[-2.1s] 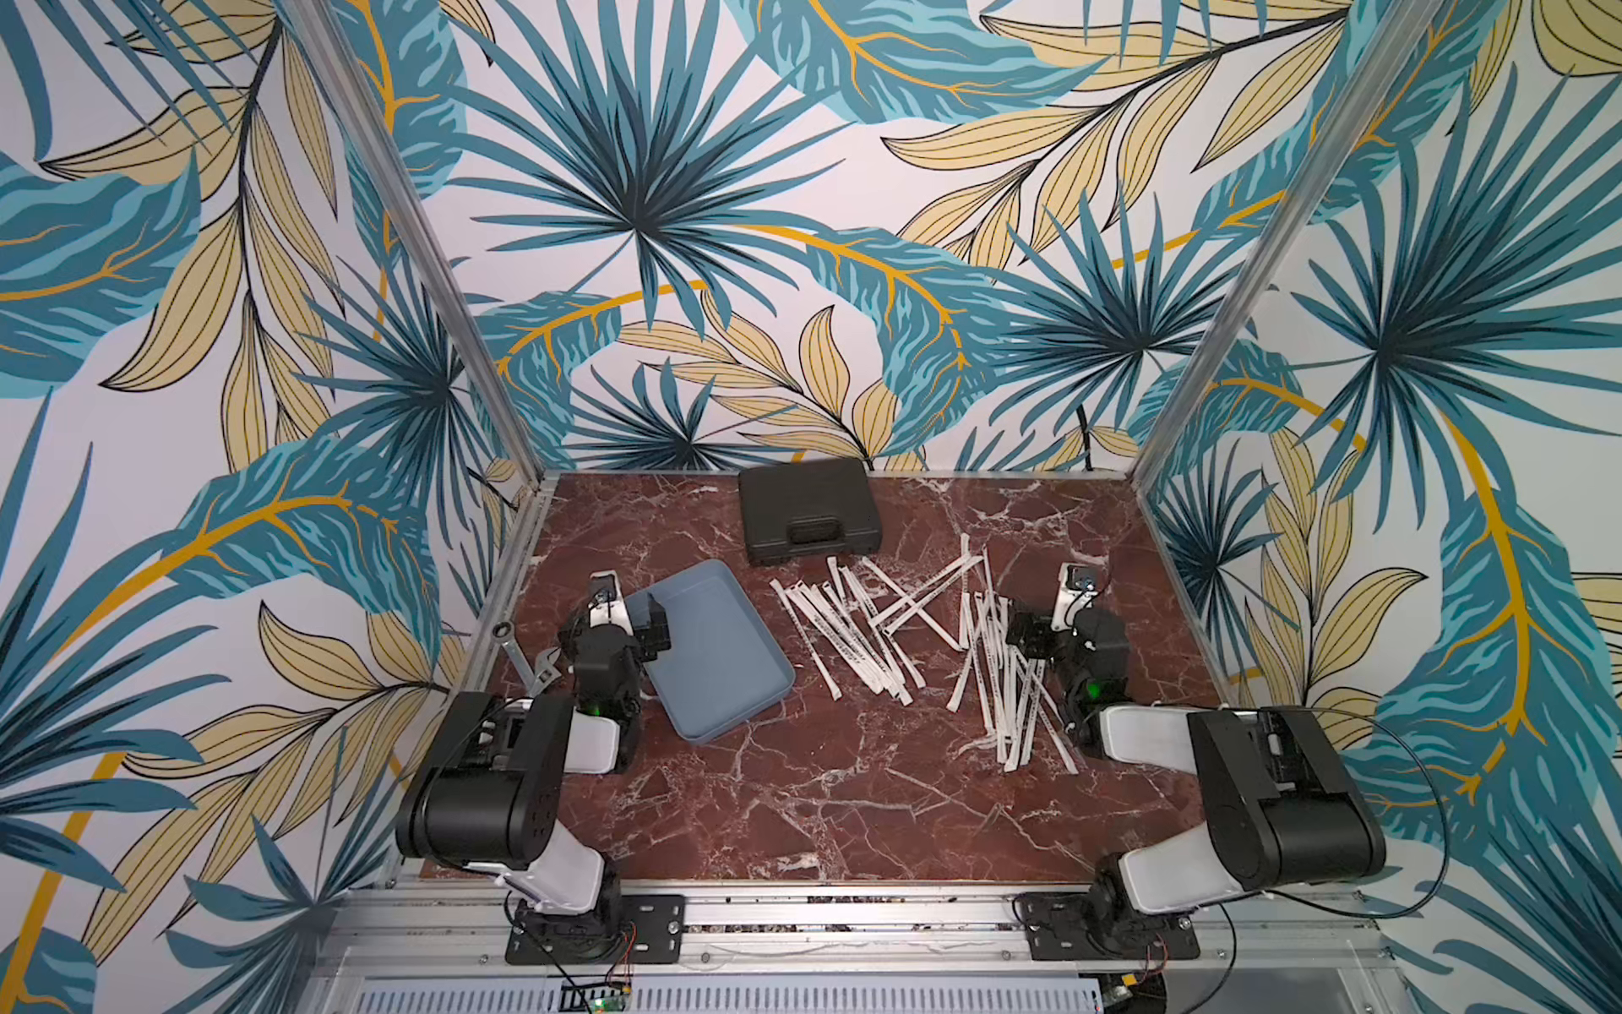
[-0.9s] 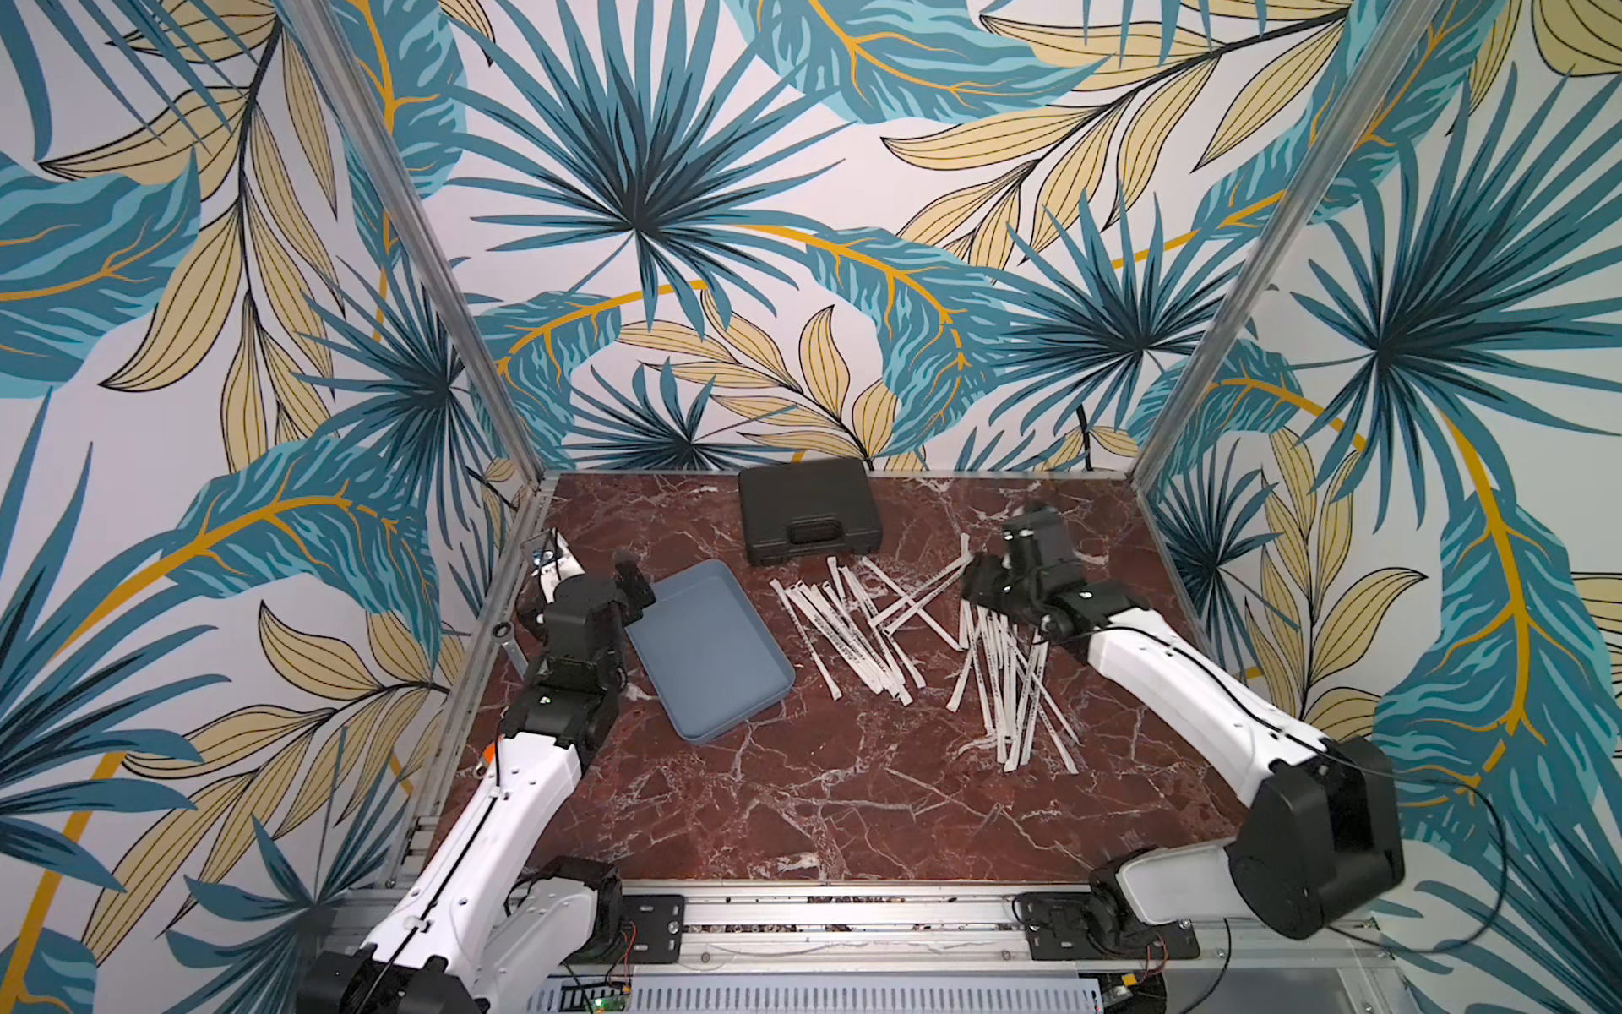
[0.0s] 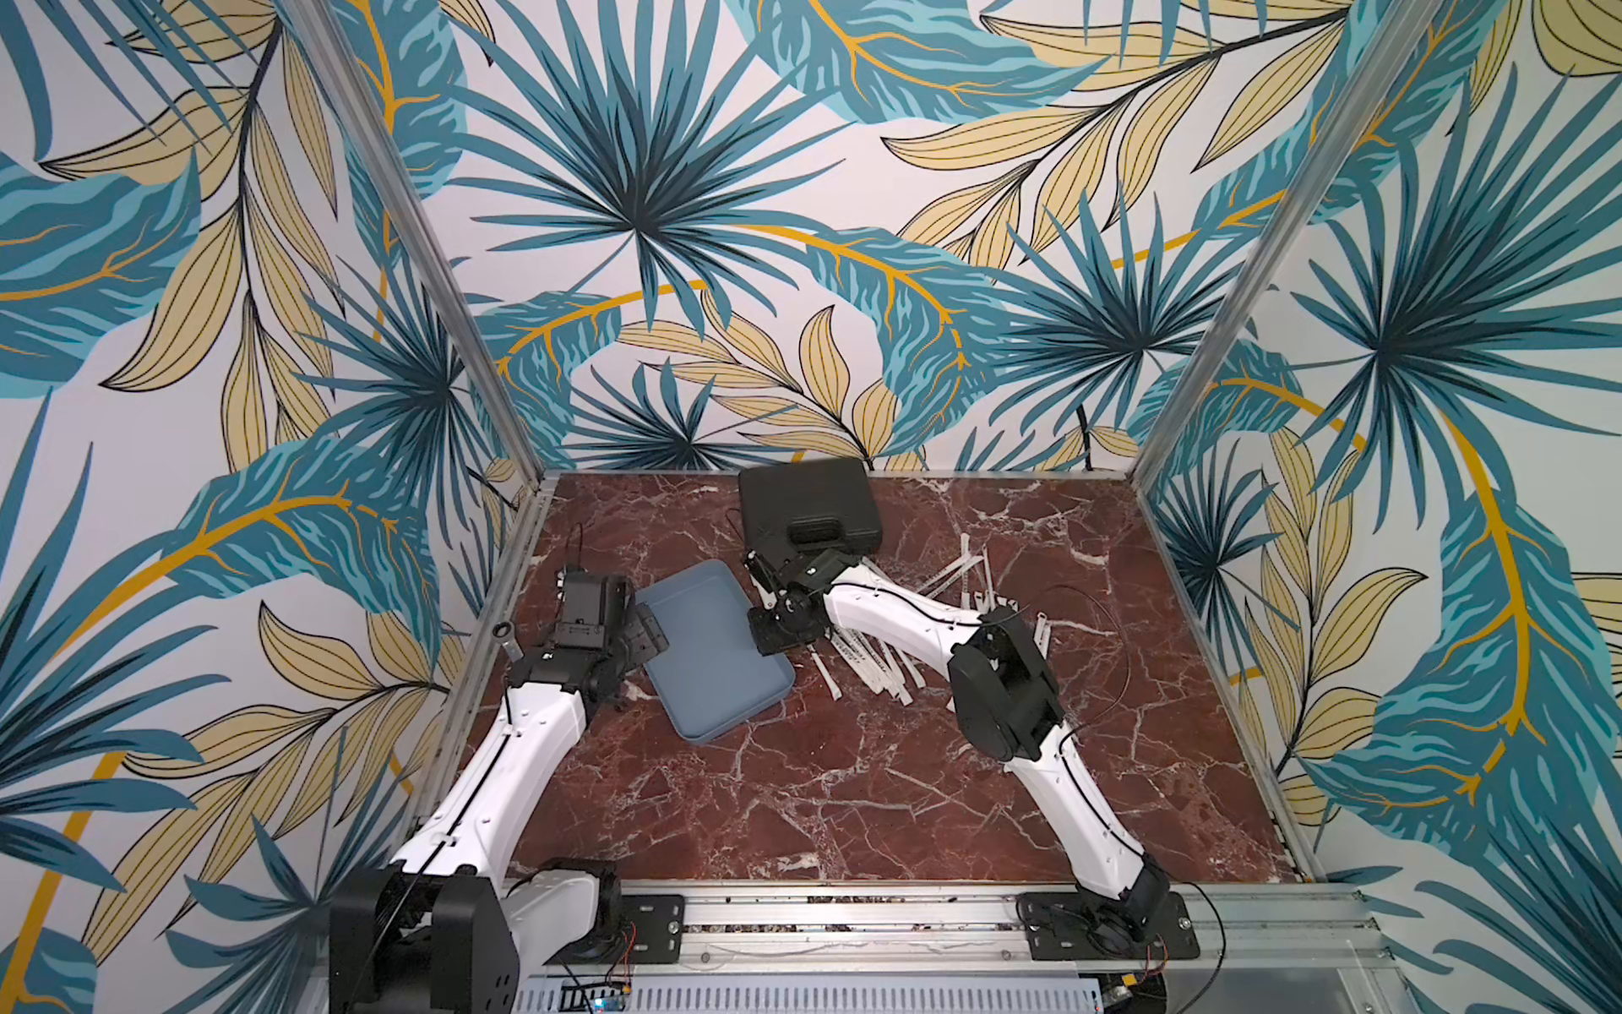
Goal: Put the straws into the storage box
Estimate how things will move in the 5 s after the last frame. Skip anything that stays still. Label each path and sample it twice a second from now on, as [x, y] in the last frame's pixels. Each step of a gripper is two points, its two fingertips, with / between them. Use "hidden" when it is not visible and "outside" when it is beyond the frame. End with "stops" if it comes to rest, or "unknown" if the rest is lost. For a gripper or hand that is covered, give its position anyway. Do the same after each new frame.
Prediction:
blue storage box: [712, 651] [732, 700] [739, 710] [740, 710] [742, 709] [753, 706] stops
white wrapped straw: [806, 639] [806, 639] [806, 639] [815, 649] [814, 668] [750, 698] [716, 725] [710, 737] stops
white wrapped straw: [834, 639] [834, 639] [834, 639] [836, 640] [839, 641] [839, 641] [839, 641] [839, 641] [841, 643] [846, 646] [865, 673]
white wrapped straw: [847, 636] [847, 636] [847, 636] [847, 636] [847, 636] [847, 636] [847, 636] [847, 636] [849, 639] [853, 643] [879, 671]
robot's left gripper: [598, 653]/[649, 625] [601, 649]/[650, 622] [600, 669]/[657, 634] [609, 687]/[664, 653] [647, 716]/[695, 683] [693, 732]/[735, 698] [640, 722]/[688, 685] [630, 702]/[683, 669] [664, 669]/[729, 663] [646, 680]/[709, 665] [659, 681]/[719, 663]
robot's right gripper: [758, 645]/[778, 640] [795, 724]/[808, 719] [812, 645]/[827, 641] [796, 646]/[807, 641] [828, 668]/[830, 668] [740, 712]/[741, 712] [708, 731]/[710, 731] [709, 727]/[725, 727] [813, 633]/[829, 628] [829, 627]/[841, 622] [874, 661]/[898, 654]

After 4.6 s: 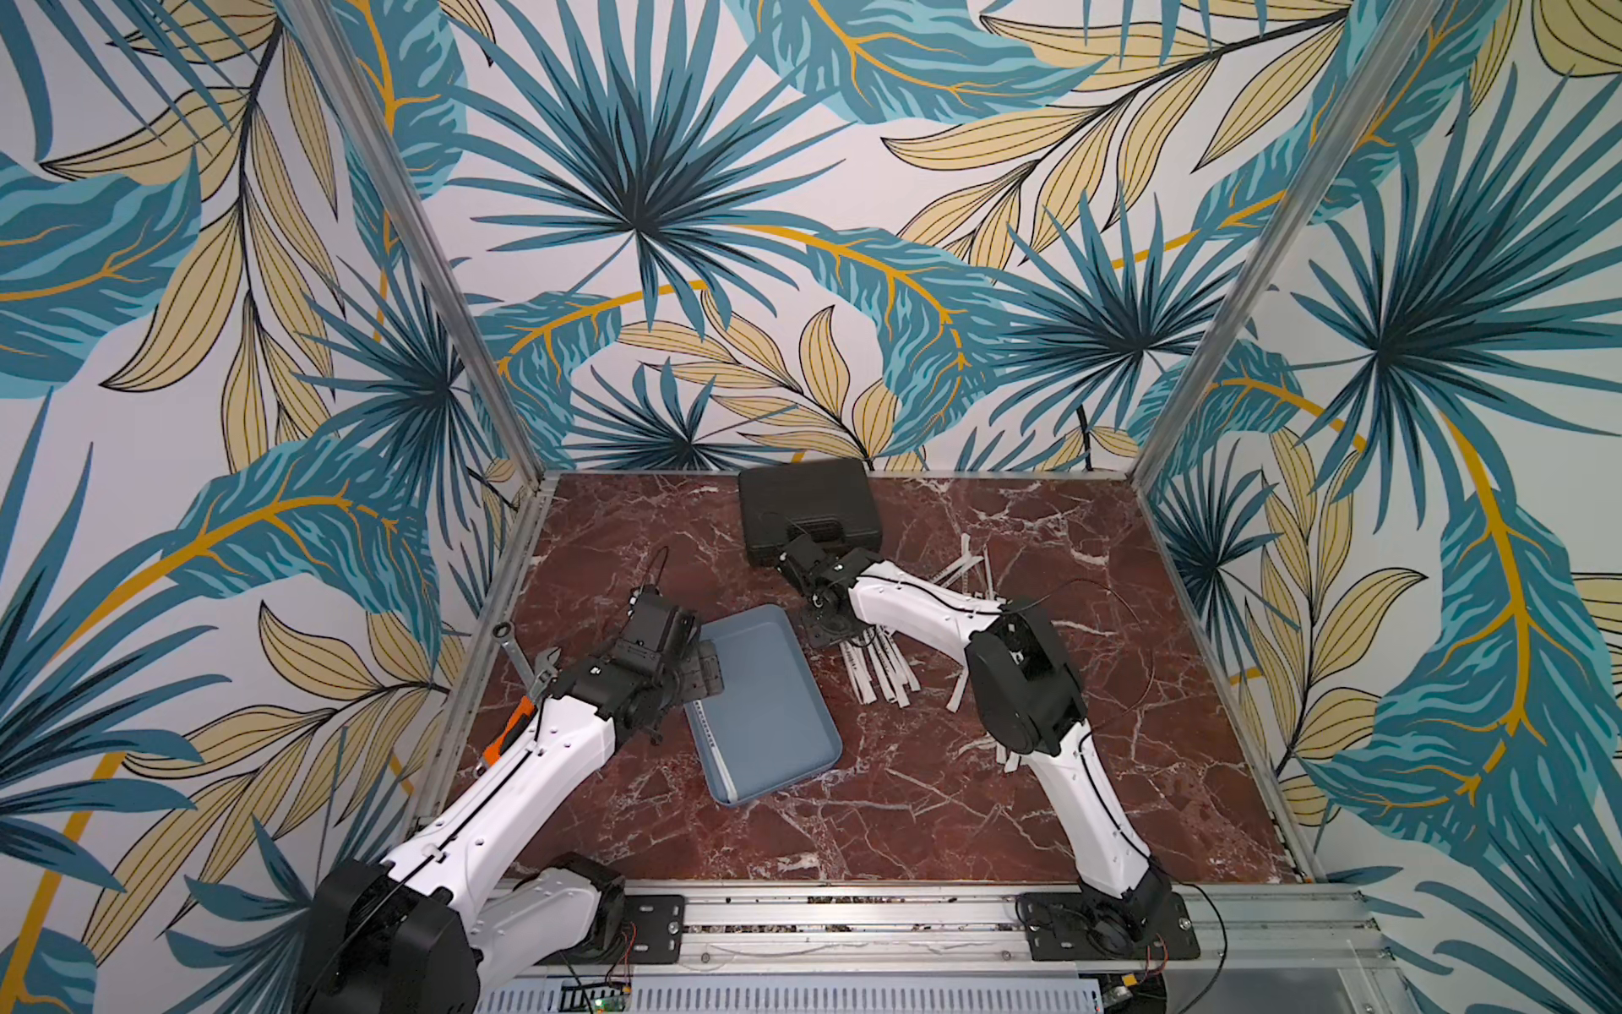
white wrapped straw: [847, 646] [870, 680] [884, 700] [837, 695] [747, 704] [719, 731] stops
white wrapped straw: [854, 644] [886, 677] [907, 697] [910, 697] [910, 697] [910, 697] [910, 697] [910, 697] [897, 708] [877, 722] [837, 710]
white wrapped straw: [877, 651] [894, 674] [907, 688] [910, 690] stops
white wrapped straw: [874, 636] [887, 647] [897, 654] stops
white wrapped straw: [877, 631] [890, 642] [899, 650] [902, 651] stops
robot's left gripper: [647, 680]/[710, 664] [661, 682]/[722, 664] [655, 691]/[715, 671] [639, 684]/[699, 662] [629, 686]/[689, 659] [629, 689]/[688, 662] [630, 687]/[689, 663] [703, 689]/[764, 682] [699, 681]/[762, 671] [671, 679]/[732, 663] [641, 676]/[703, 656]
robot's right gripper: [835, 631]/[843, 627] [875, 657]/[891, 653] [876, 683]/[887, 680] [848, 679]/[850, 678] [728, 699]/[731, 698] [711, 722]/[718, 720] [746, 697]/[761, 695] [870, 676]/[887, 671] [853, 694]/[869, 689] [856, 696]/[863, 694] [852, 686]/[855, 685]

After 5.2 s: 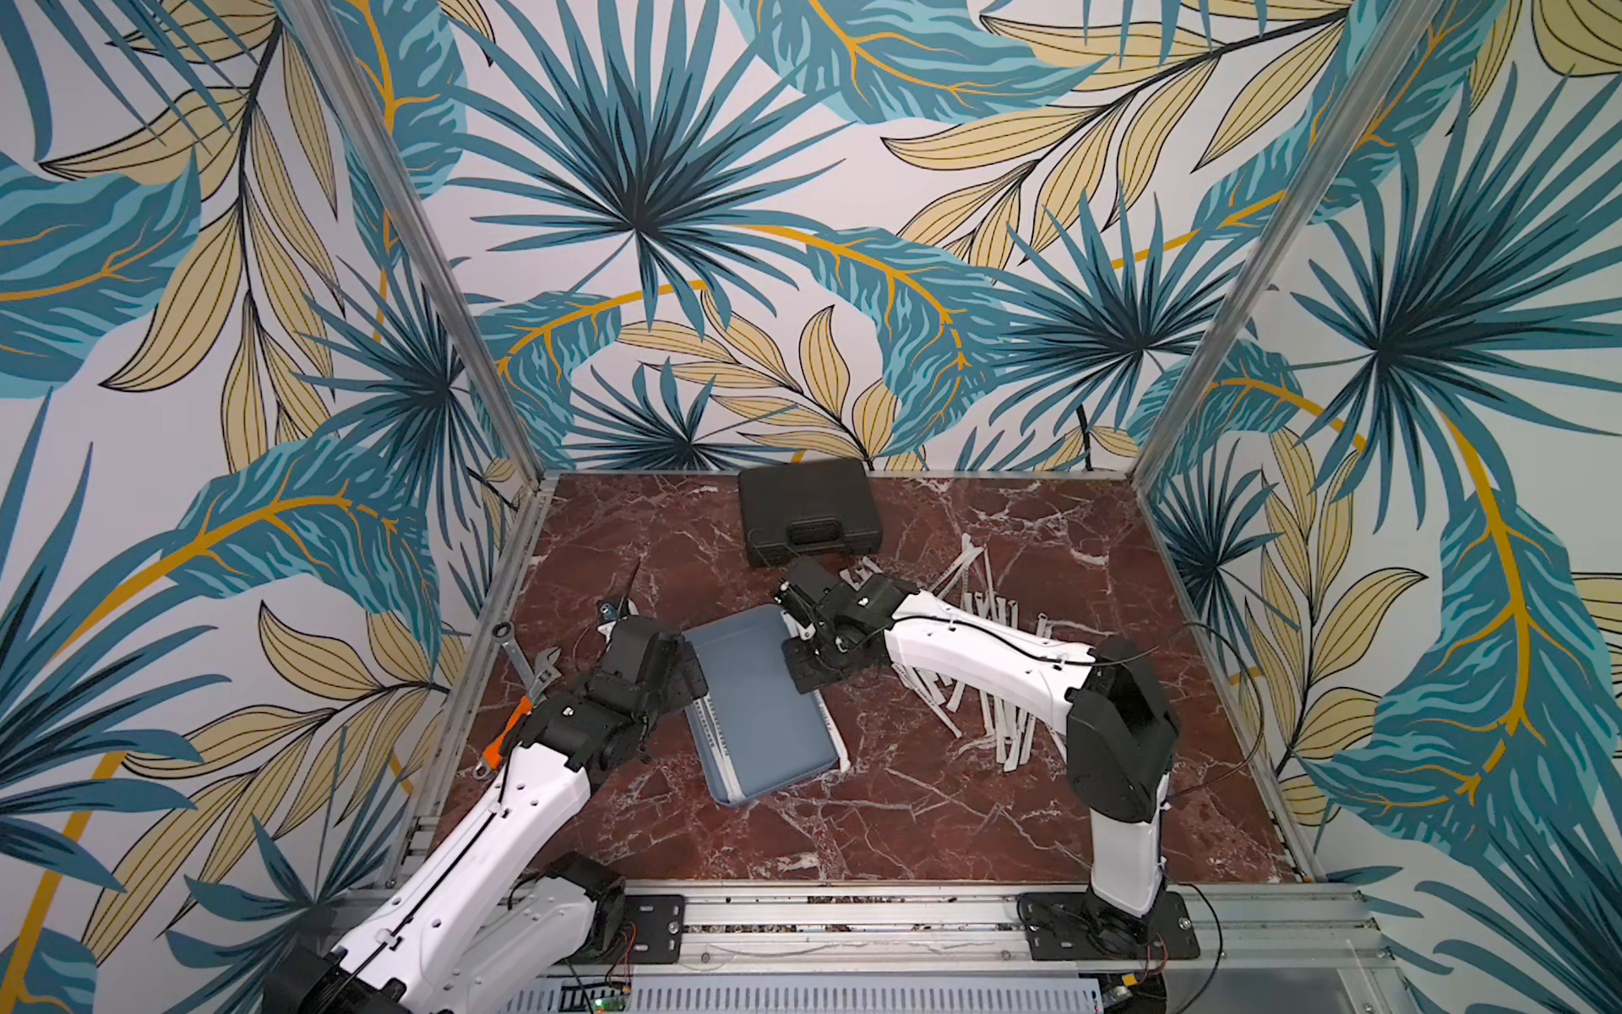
white wrapped straw: [821, 705] [788, 712] [754, 719] [727, 725] stops
white wrapped straw: [922, 687] [922, 687] [922, 687] [922, 687] [915, 699] [879, 759] [872, 765] [876, 766] [784, 723] [742, 722] [732, 725]
white wrapped straw: [907, 654] [907, 654] [907, 654] [907, 654] [903, 659] [881, 685] stops
white wrapped straw: [912, 654] [912, 654] [912, 654] [912, 654] [909, 662] [891, 700] stops
white wrapped straw: [912, 603] [912, 603] [912, 603] [912, 603] [912, 636] stops
robot's left gripper: [628, 684]/[689, 660] [620, 692]/[681, 666] [626, 695]/[686, 670] [636, 687]/[698, 668] [733, 687]/[795, 690] [723, 672]/[786, 670] [691, 677]/[755, 670] [686, 677]/[750, 668] [624, 686]/[688, 663] stops
robot's right gripper: [803, 672]/[806, 671] [727, 706]/[730, 705] [714, 710]/[720, 708] [762, 674]/[782, 671] [875, 648]/[901, 646] [863, 694]/[886, 690] [855, 720]/[871, 716] [864, 735]/[868, 734] [764, 674]/[768, 673] [728, 708]/[732, 707] [717, 712]/[732, 706]

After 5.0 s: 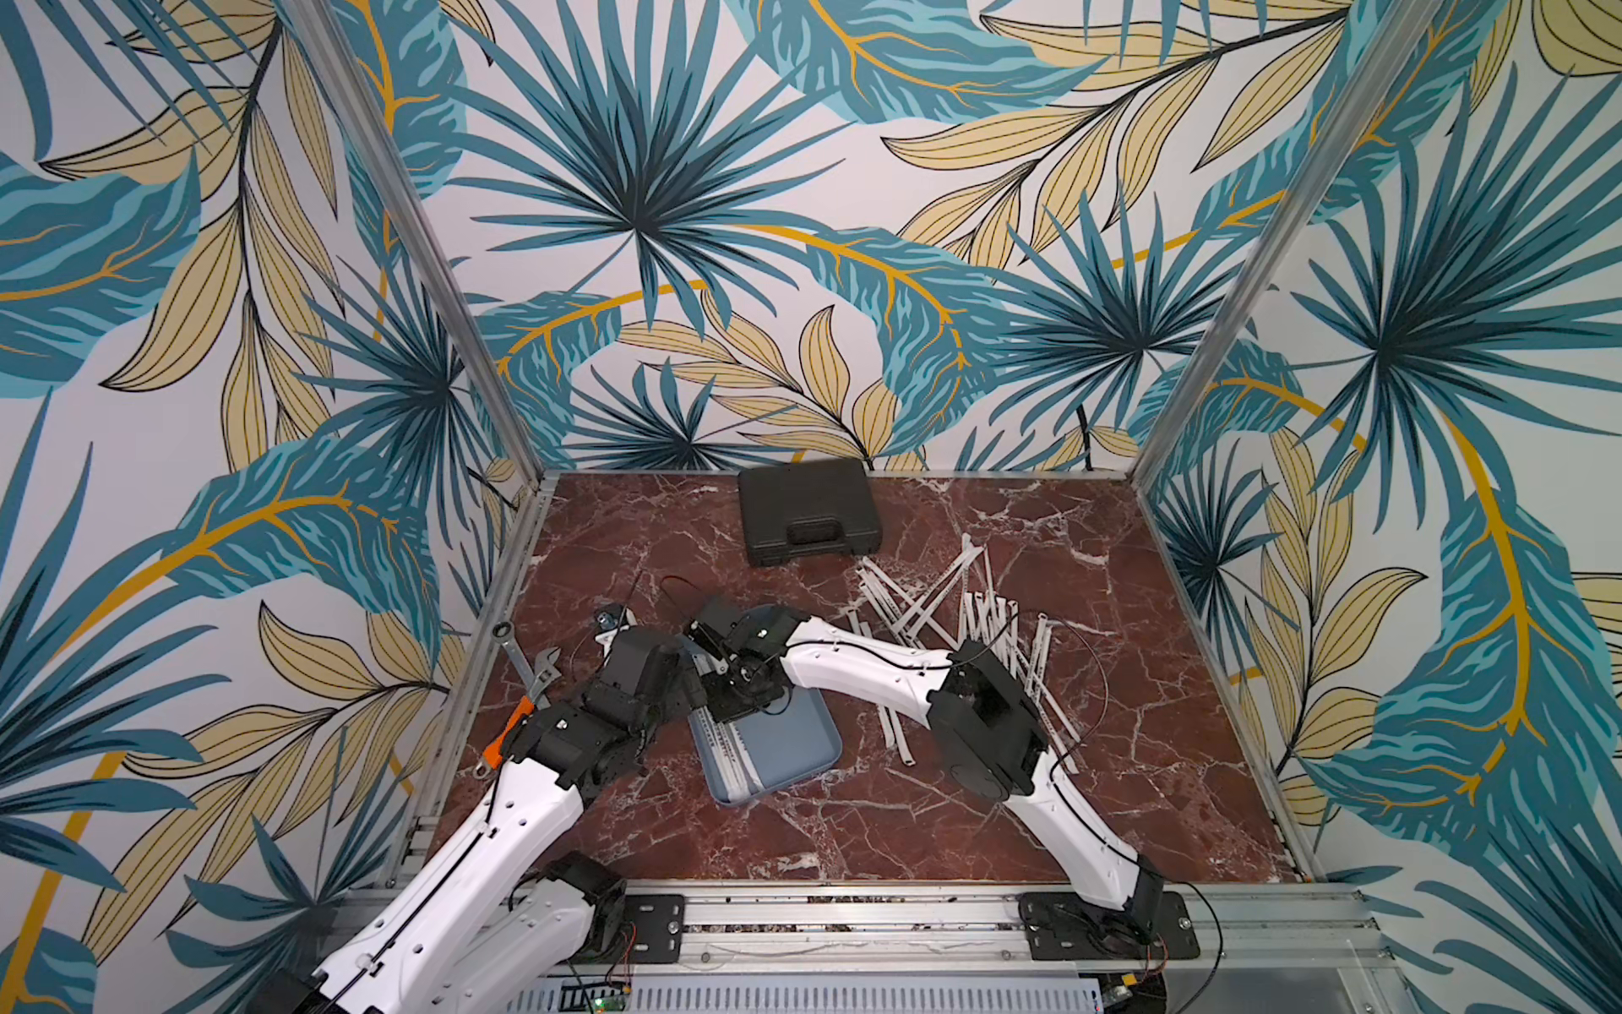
white wrapped straw: [882, 687] [864, 688] [818, 691] [772, 693] [750, 711] stops
white wrapped straw: [892, 702] [893, 702] [894, 701] [896, 700] [897, 700] [897, 700] [897, 700] [895, 700] [862, 698] [760, 713] [752, 719]
robot's left gripper: [626, 693]/[689, 669] [699, 677]/[763, 675] [739, 692]/[800, 696] [653, 676]/[717, 660] [633, 698]/[696, 677] [644, 696]/[706, 676] [695, 682]/[758, 673] [738, 695]/[800, 695] [657, 665]/[723, 654] [622, 688]/[689, 670] [636, 689]/[700, 672]
robot's right gripper: [717, 712]/[732, 706] [848, 668]/[864, 666] [867, 684]/[878, 681] [812, 681]/[816, 680] [741, 715]/[745, 714] [736, 722]/[743, 720] [815, 666]/[838, 663] [884, 688]/[897, 686] [843, 680]/[847, 678] [752, 704]/[756, 703] [739, 712]/[744, 710]

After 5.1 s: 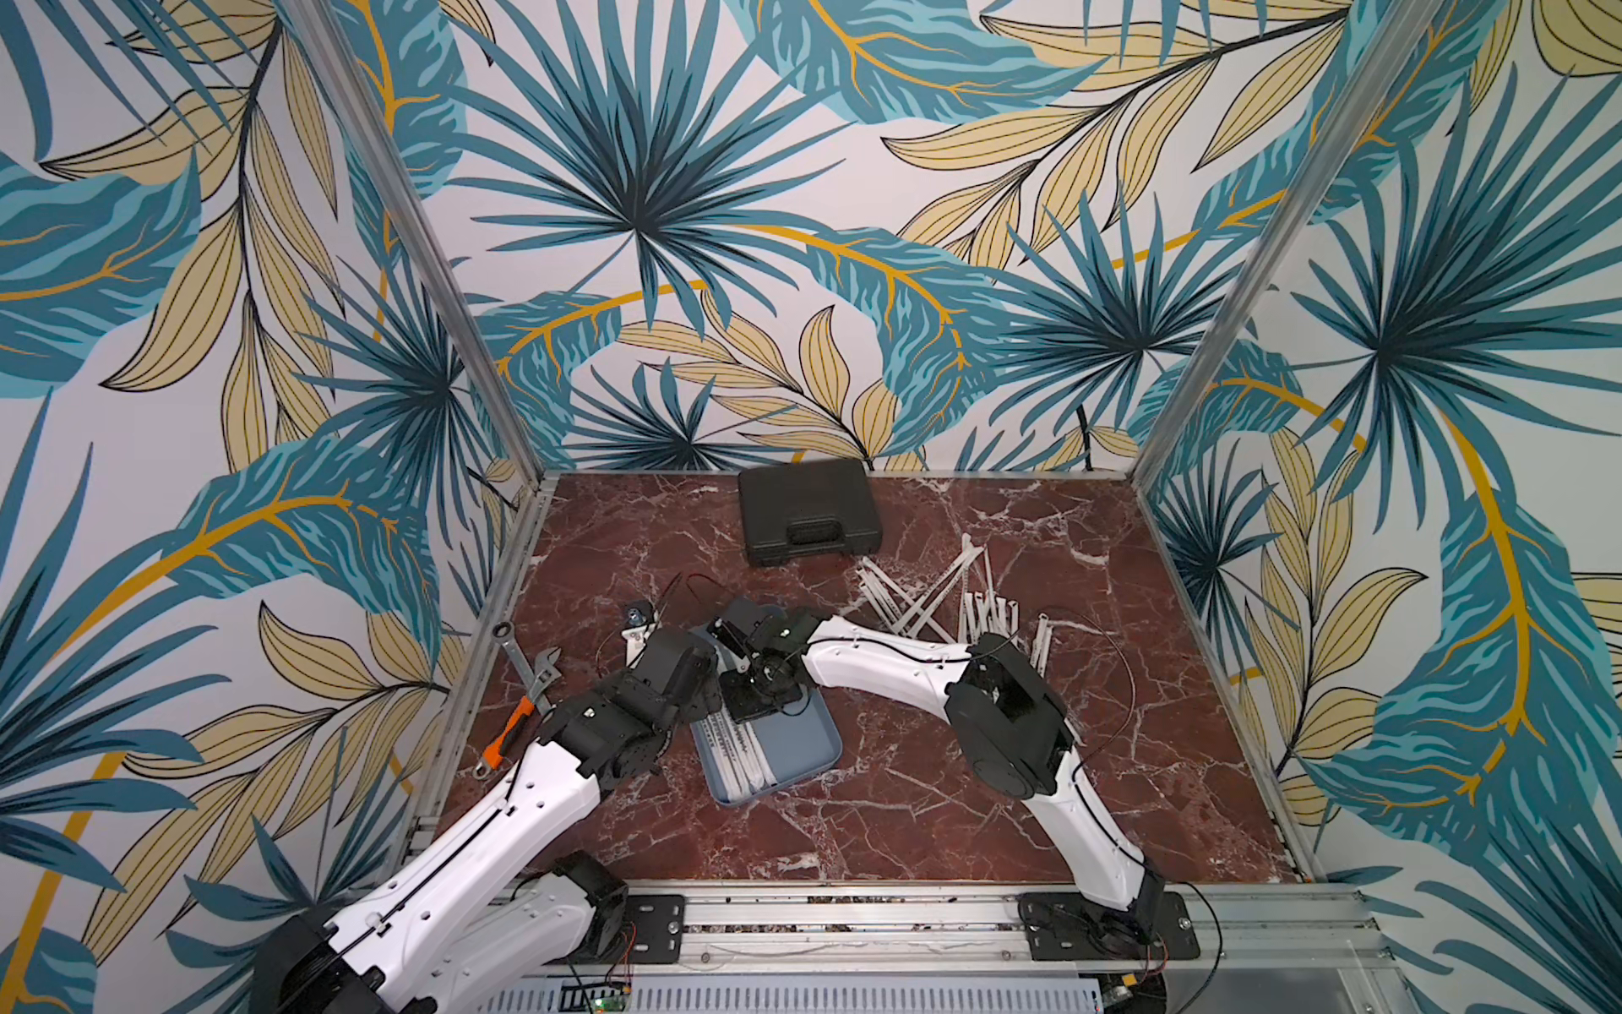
white wrapped straw: [910, 649] [910, 649] [910, 649] [906, 681] [905, 690] [897, 694] [816, 702] [760, 717] stops
white wrapped straw: [912, 636] [912, 636] [912, 636] [910, 667] stops
white wrapped straw: [933, 593] [933, 593] [924, 597] [910, 639] [907, 649] [909, 661] stops
robot's left gripper: [637, 689]/[702, 672] [669, 670]/[734, 664] [753, 685]/[814, 693] [752, 681]/[814, 689] [728, 667]/[791, 668] [724, 676]/[787, 677] [632, 674]/[697, 658] [627, 685]/[692, 667] [636, 688]/[699, 670] [684, 676]/[748, 671] [755, 695]/[816, 705]
robot's right gripper: [737, 711]/[744, 709] [813, 644]/[833, 642] [884, 621]/[912, 617] [893, 663]/[909, 661] [888, 677]/[897, 676] [892, 682]/[896, 682] [804, 683]/[806, 683] [759, 724]/[762, 723] [748, 721]/[755, 718] [842, 647]/[862, 644] [896, 658]/[909, 656]

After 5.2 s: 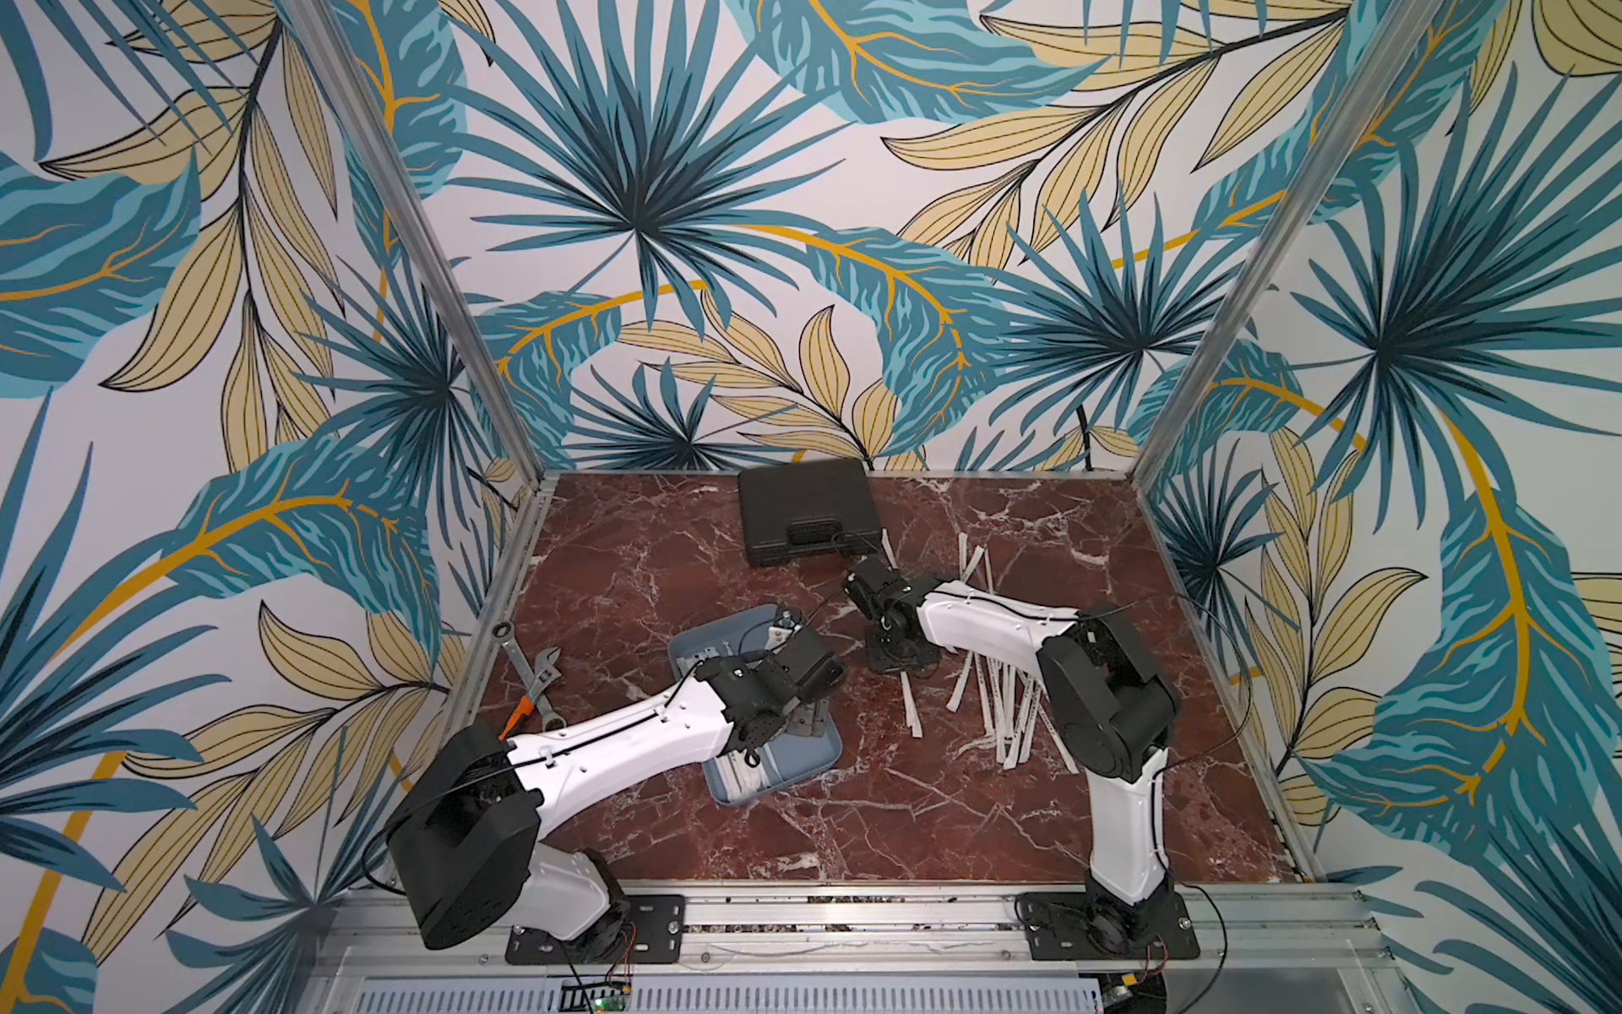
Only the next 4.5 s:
white wrapped straw: [905, 677] [879, 735] [879, 732] [839, 719] [775, 707] [767, 716] stops
white wrapped straw: [902, 667] [897, 712] stops
robot's left gripper: [751, 690]/[812, 700] [686, 670]/[750, 664] [672, 680]/[736, 672] [643, 679]/[706, 664] [641, 687]/[704, 671] [641, 691]/[704, 674] [641, 690]/[704, 674] [719, 685]/[781, 686] [733, 689]/[794, 693] [732, 688]/[794, 690]
robot's right gripper: [896, 661]/[901, 660] [863, 702]/[878, 697] [866, 712]/[875, 709] [820, 676]/[824, 674] [762, 701]/[766, 699] [749, 704]/[753, 703] [745, 701]/[757, 697] [884, 673]/[899, 671] [884, 688]/[899, 686] [883, 690]/[887, 689]

